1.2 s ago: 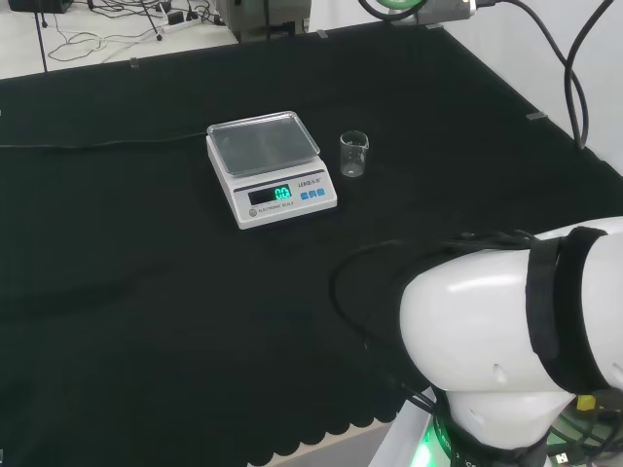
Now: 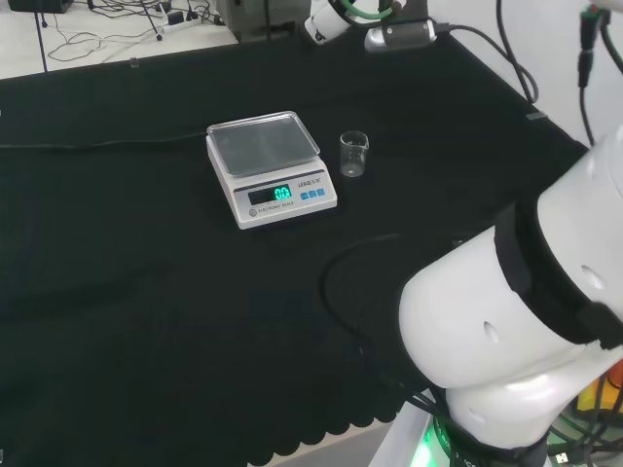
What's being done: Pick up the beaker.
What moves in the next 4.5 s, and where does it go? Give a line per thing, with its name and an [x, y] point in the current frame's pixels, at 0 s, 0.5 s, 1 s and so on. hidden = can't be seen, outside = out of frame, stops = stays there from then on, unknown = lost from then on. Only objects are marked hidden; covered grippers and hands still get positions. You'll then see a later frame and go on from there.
robot's hand: [313, 15] [315, 36] [324, 70] [332, 85] [342, 106] [343, 119] [341, 130] [339, 142] [346, 151] [349, 147]

